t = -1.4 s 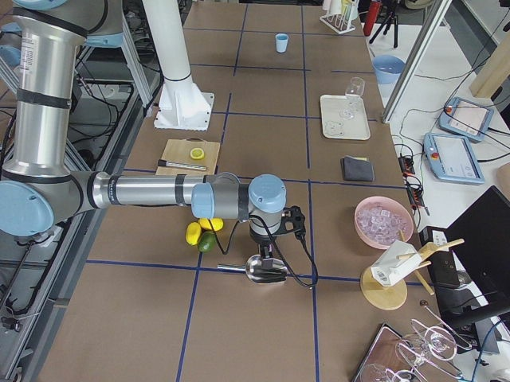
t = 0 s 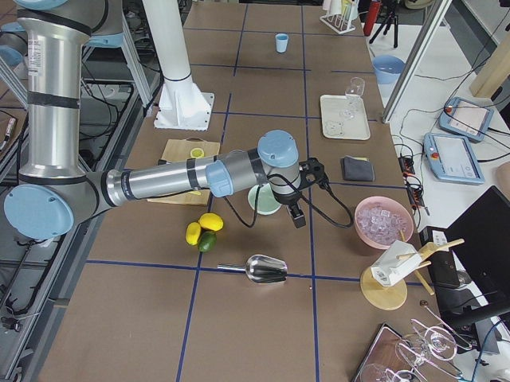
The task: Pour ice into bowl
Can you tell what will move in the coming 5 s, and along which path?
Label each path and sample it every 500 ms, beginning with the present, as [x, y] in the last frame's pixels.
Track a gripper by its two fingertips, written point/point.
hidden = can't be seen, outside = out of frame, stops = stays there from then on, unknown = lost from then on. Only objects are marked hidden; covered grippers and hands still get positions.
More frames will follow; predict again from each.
light green bowl: [265, 199] [265, 199] [265, 199] hidden hidden hidden [291, 98] [287, 93] [280, 86] stops
robot's right gripper: [286, 198]/[298, 222] [275, 185]/[287, 206] [275, 189]/[286, 208] [278, 200]/[287, 218] [280, 207]/[280, 208] [285, 179]/[285, 180] [292, 122]/[293, 123] [288, 95]/[288, 95] [281, 92]/[281, 93] [288, 85]/[288, 93] [313, 91]/[317, 106]

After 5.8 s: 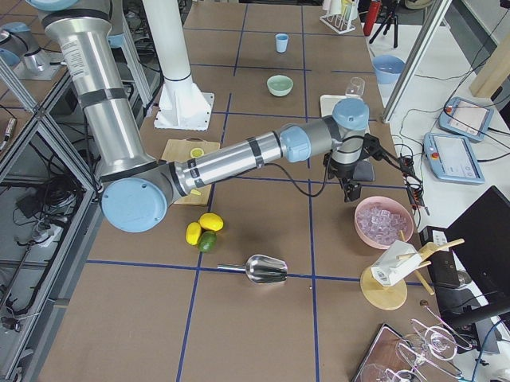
robot's left gripper: outside outside/[296, 2] [297, 9]/[293, 16] [284, 23]/[282, 30] [277, 30]/[276, 38] [278, 33]/[278, 41] [279, 38]/[279, 45] [281, 41]/[281, 49] [283, 39]/[283, 47] [284, 42]/[284, 50] [285, 44]/[285, 50]
robot's right gripper: [331, 178]/[347, 199] [310, 208]/[323, 232] [300, 210]/[313, 235] [298, 211]/[310, 236] [297, 212]/[308, 237] stops

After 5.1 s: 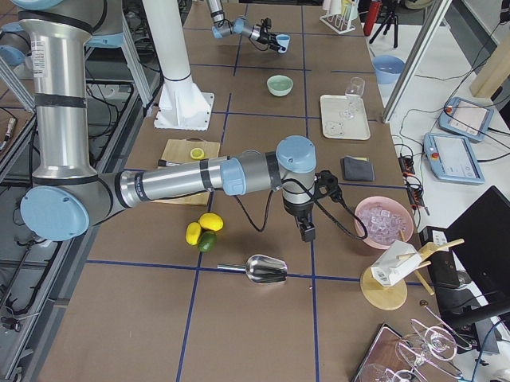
light blue cup: [282, 43] [283, 41] [285, 41] [286, 45] [287, 51] [288, 57] [289, 63] stops
robot's left gripper: [285, 44]/[285, 50] [287, 43]/[286, 50] [291, 41]/[287, 50] [293, 44]/[289, 55] [297, 45]/[292, 57] [298, 52]/[293, 64] [298, 60]/[293, 69] stops
robot's right gripper: [294, 213]/[306, 238] [294, 213]/[306, 238] [284, 224]/[293, 251] [267, 237]/[273, 265] stops

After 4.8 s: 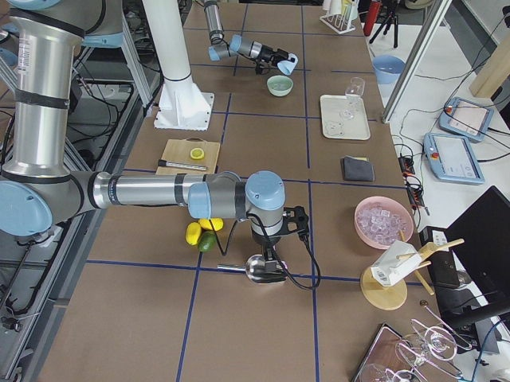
light blue cup: [288, 64] [286, 62] [284, 60] [283, 58] [283, 59] [285, 51] [287, 43] [288, 39] [287, 40] [284, 43] [284, 44]
robot's left gripper: [295, 63]/[292, 67] [295, 60]/[292, 65] [294, 51]/[290, 63] [292, 59]/[285, 70] [289, 64]/[284, 70] [292, 50]/[290, 55] [292, 41]/[291, 47] [291, 39]/[292, 44] [290, 40]/[291, 46] [287, 43]/[288, 49] [285, 39]/[286, 48]

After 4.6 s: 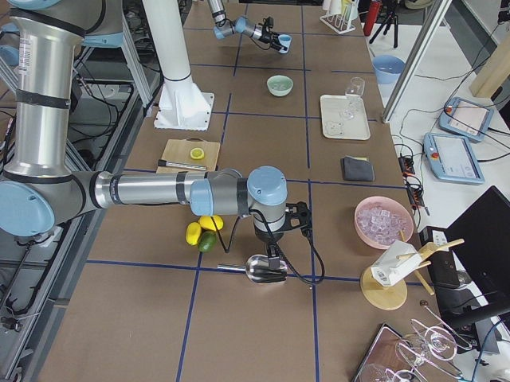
robot's left gripper: [287, 43]/[287, 50] [285, 37]/[285, 45] [285, 28]/[283, 37] [295, 13]/[290, 23] outside/[294, 1] outside outside outside stops
robot's right gripper: [269, 235]/[273, 263] [269, 235]/[273, 263] [269, 234]/[274, 262] [274, 227]/[280, 254] [282, 210]/[292, 235] [292, 186]/[305, 208] [295, 139]/[307, 159] [290, 94]/[298, 112] [284, 76]/[290, 91] [280, 79]/[283, 91] [279, 86]/[281, 97]

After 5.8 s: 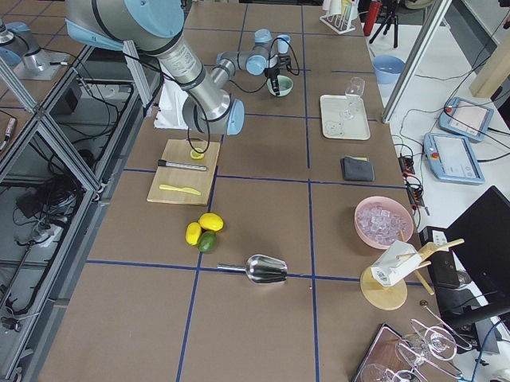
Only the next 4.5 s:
light green bowl: [280, 85] [287, 81] [291, 88] [284, 126] [278, 164] [274, 181] [272, 188] [269, 195] stops
robot's right gripper: [278, 92]/[278, 96] [282, 87]/[282, 88] [298, 93]/[298, 94] [304, 128]/[304, 128] [289, 178]/[289, 179] [276, 204]/[277, 205] [276, 210]/[276, 211] [285, 207]/[290, 221] [294, 225]/[301, 250] [281, 241]/[283, 269]

